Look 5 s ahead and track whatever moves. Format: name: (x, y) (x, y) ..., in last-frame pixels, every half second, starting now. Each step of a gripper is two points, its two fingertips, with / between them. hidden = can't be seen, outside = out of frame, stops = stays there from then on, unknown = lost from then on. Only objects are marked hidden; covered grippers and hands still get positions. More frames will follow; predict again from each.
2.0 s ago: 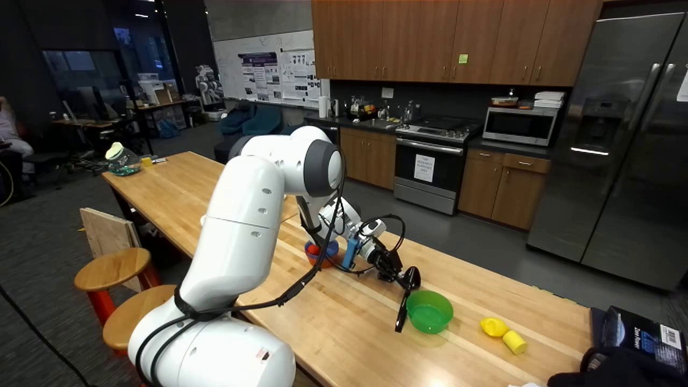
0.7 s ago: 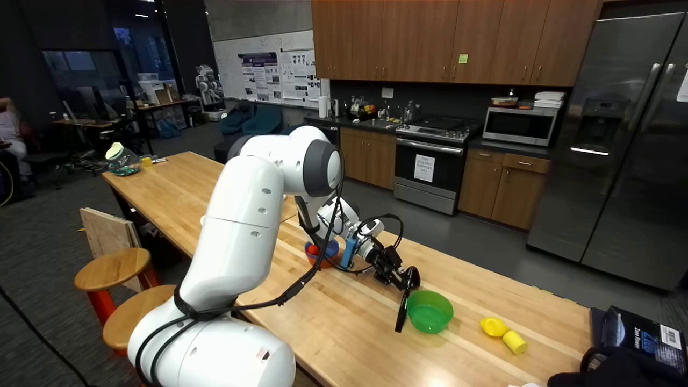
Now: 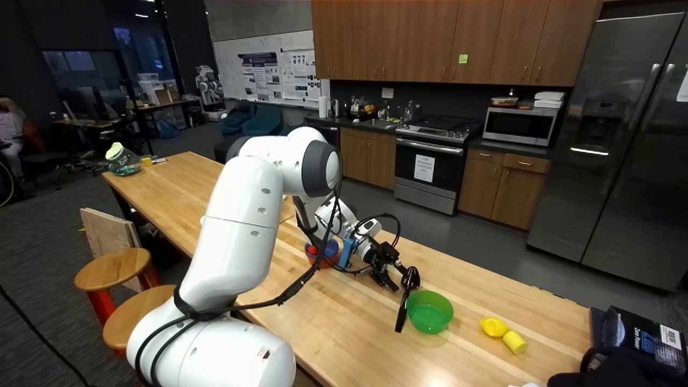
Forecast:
gripper: (406, 273)/(398, 289) (406, 273)/(398, 289) (406, 273)/(398, 289) (406, 270)/(397, 288) (407, 270)/(398, 289) (415, 273)/(405, 291) (420, 274)/(409, 292) (423, 275)/(411, 292) (429, 276)/(416, 294) (434, 277)/(420, 295) (436, 281)/(424, 296)

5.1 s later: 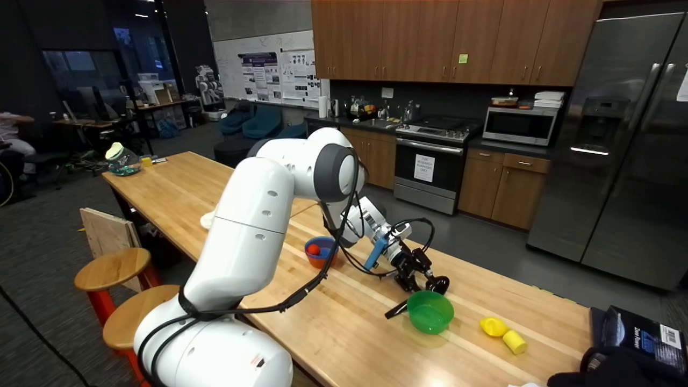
black slotted spoon: (418, 297) (425, 295) (427, 295) (425, 295) (413, 290) (398, 283) (383, 277) (377, 269) (373, 261) (368, 258) (363, 257)
green bowl: (430, 312) (440, 310) (467, 316) (467, 331) (461, 332) (456, 330) (450, 327) (448, 324) stops
gripper: (437, 283)/(425, 297) (434, 294)/(431, 298) (433, 295)/(432, 297) (433, 295)/(432, 296) (411, 285)/(410, 286) (387, 276)/(386, 278) (386, 277)/(385, 278) (387, 265)/(386, 266) (381, 259)/(380, 260) (373, 258)/(372, 259) (369, 258)/(367, 260)

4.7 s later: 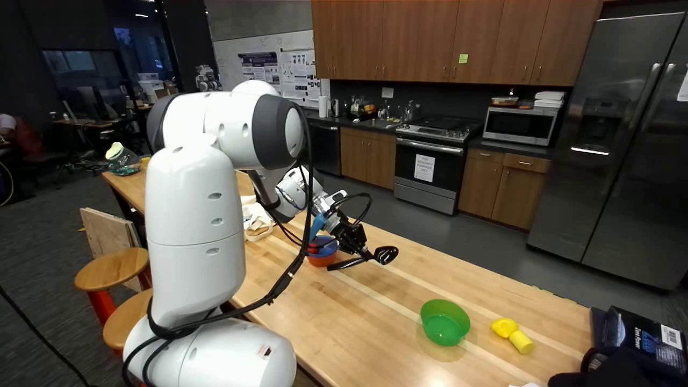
black slotted spoon: (365, 258) (361, 257) (358, 254) (353, 249) (347, 248) (339, 254) (330, 260) (340, 252) (352, 242) (358, 236) (332, 239)
gripper: (371, 258)/(370, 259) (368, 258)/(367, 259) (364, 253)/(363, 254) (359, 248)/(358, 249) (352, 249)/(351, 250) (336, 259)/(335, 260) (335, 261)/(334, 263) (341, 259)/(340, 261) (359, 243)/(358, 245) (365, 234)/(365, 236) (339, 237)/(339, 238)

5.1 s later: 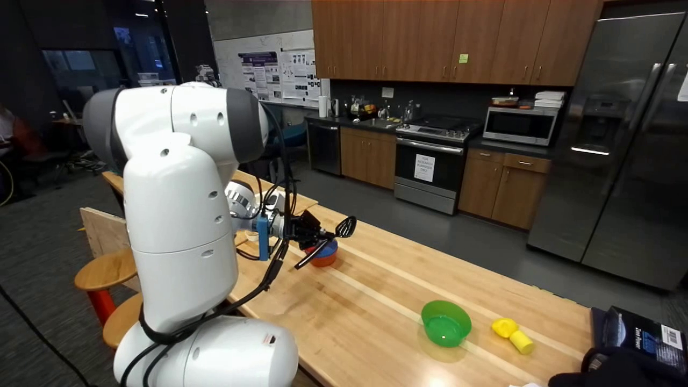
black slotted spoon: (328, 240) (312, 246) (319, 242) (332, 236) (326, 239) (316, 244) (309, 248) (324, 241) (336, 235) (332, 240) (330, 243)
gripper: (335, 237)/(335, 239) (316, 243)/(316, 245) (313, 249)/(313, 251) (336, 237)/(336, 239) (334, 224)/(334, 226) (304, 232)/(305, 234) (318, 248)/(318, 249) (345, 236)/(345, 237) (343, 233)/(343, 235) (337, 239)/(336, 241) (336, 241)/(335, 243)

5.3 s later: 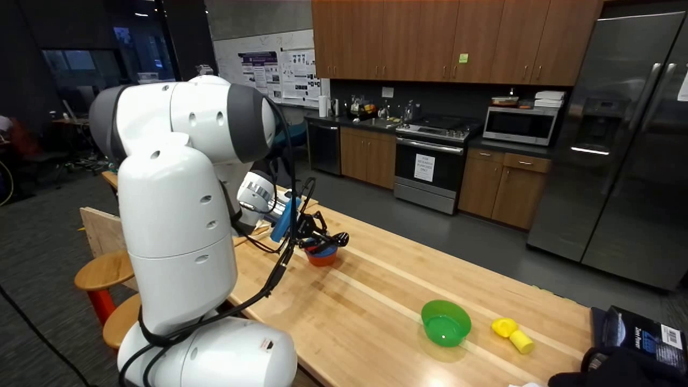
black slotted spoon: (330, 243) (327, 243) (322, 245) (318, 248) (314, 251) (312, 254) (311, 252) (309, 252) (306, 259) stops
gripper: (336, 241)/(334, 243) (334, 241)/(333, 243) (327, 244)/(325, 246) (321, 246)/(320, 248) (318, 249)/(317, 251) (318, 252)/(317, 255) (316, 251)/(315, 253) (317, 250)/(316, 253) (313, 258)/(312, 260) stops

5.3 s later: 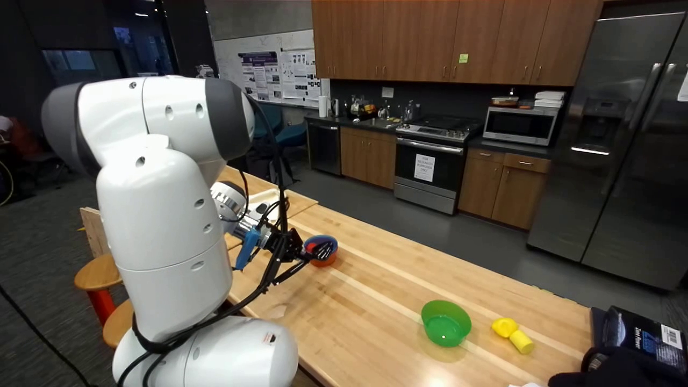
black slotted spoon: (305, 261) (305, 261) (305, 261) (305, 261) (305, 261) (305, 261) (305, 261) (306, 260) (306, 254) (304, 244) (302, 233)
gripper: (312, 259)/(311, 260) (312, 259)/(311, 260) (312, 259)/(311, 260) (312, 259)/(311, 260) (312, 259)/(311, 260) (312, 259)/(311, 260) (312, 259)/(311, 260) (312, 259)/(311, 261) (312, 250)/(311, 252) (313, 235)/(312, 238) (309, 229)/(309, 231)

